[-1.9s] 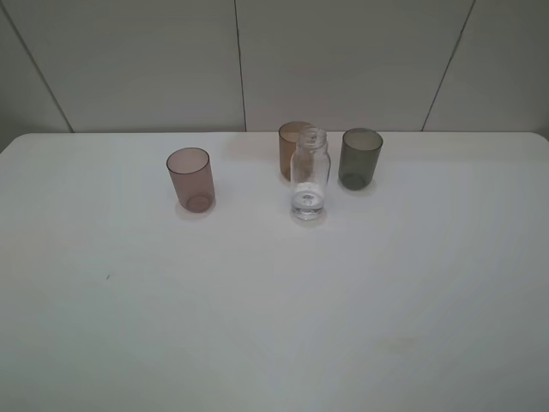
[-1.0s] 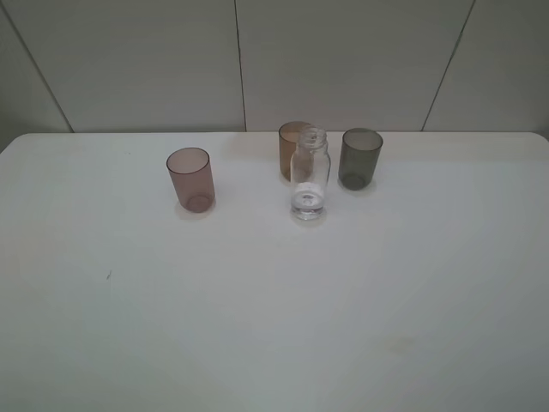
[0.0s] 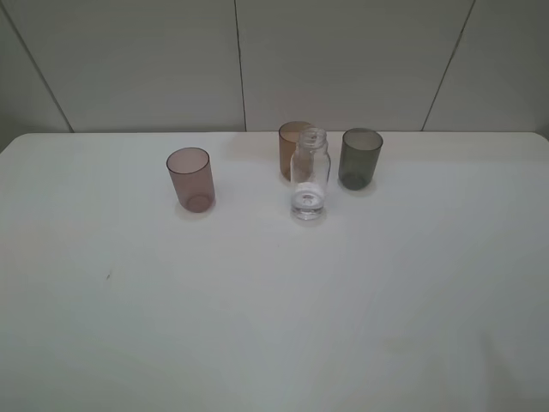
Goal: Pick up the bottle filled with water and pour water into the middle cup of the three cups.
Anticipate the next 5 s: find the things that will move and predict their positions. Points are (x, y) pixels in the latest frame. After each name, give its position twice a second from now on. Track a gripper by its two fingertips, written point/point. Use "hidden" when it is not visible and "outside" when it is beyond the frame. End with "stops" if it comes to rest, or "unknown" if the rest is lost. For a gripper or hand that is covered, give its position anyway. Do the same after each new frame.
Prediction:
clear plastic bottle: (310, 174) (310, 174) (310, 174) (310, 174) (310, 174) (310, 174) (310, 174) (309, 174) (309, 174) (309, 174) (307, 162)
black robot gripper: outside (399, 155)/(491, 130) (361, 173)/(440, 150) (323, 191)/(388, 170) (295, 186)/(353, 168) (285, 180)/(341, 163) (279, 182)/(333, 166) (279, 181)/(329, 167) (281, 181)/(326, 168) (283, 180)/(323, 170) (280, 169)/(322, 159)

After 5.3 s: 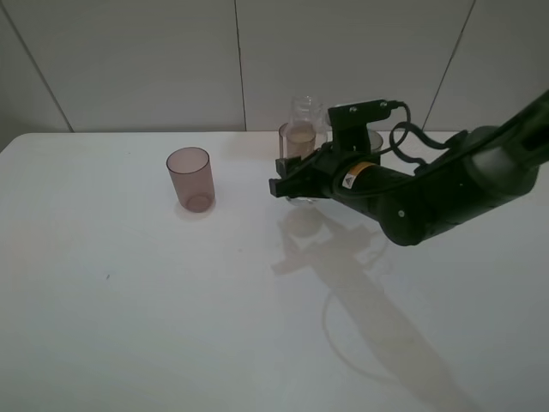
clear plastic bottle: (305, 152) (330, 116) (362, 91) (367, 85) (364, 89) (361, 92) (359, 94) (357, 97) stops
black robot gripper: (277, 161)/(322, 149) (304, 124)/(349, 101) (342, 99)/(376, 65) (351, 98)/(376, 62) (350, 105)/(371, 67) (350, 112)/(367, 72) (348, 115)/(362, 74) (349, 119)/(360, 76) (352, 123)/(358, 77) stops

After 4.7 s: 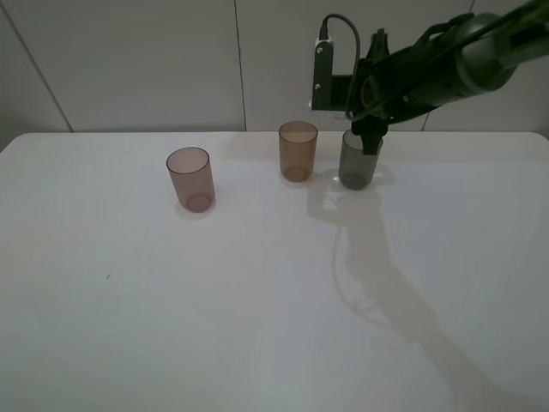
clear plastic bottle: (356, 99) (355, 97) (354, 96) (349, 94) (347, 94) (347, 94) (348, 83) (348, 82) (346, 83) stops
black robot gripper: (353, 123)/(357, 76) (353, 121)/(355, 74) (353, 120)/(353, 72) (352, 119)/(347, 71) (351, 119)/(344, 70) (353, 118)/(343, 70) (356, 107)/(345, 58) (358, 106)/(345, 57) (357, 106)/(342, 58) (353, 106)/(337, 59) (354, 106)/(338, 59)

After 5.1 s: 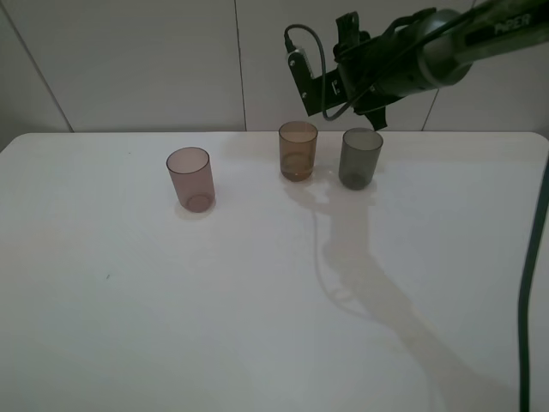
clear plastic bottle: (342, 84) (339, 84) (345, 48) (326, 103) (323, 151) (326, 175) (326, 186) (329, 192) stops
black robot gripper: (354, 106)/(338, 59) (350, 106)/(335, 59) (341, 81)/(346, 27) (311, 118)/(343, 81) (302, 169)/(342, 146) (300, 186)/(338, 169) (299, 197)/(337, 181) (291, 198)/(347, 176) (302, 135)/(365, 114) (372, 130)/(450, 120) (440, 163)/(536, 142)

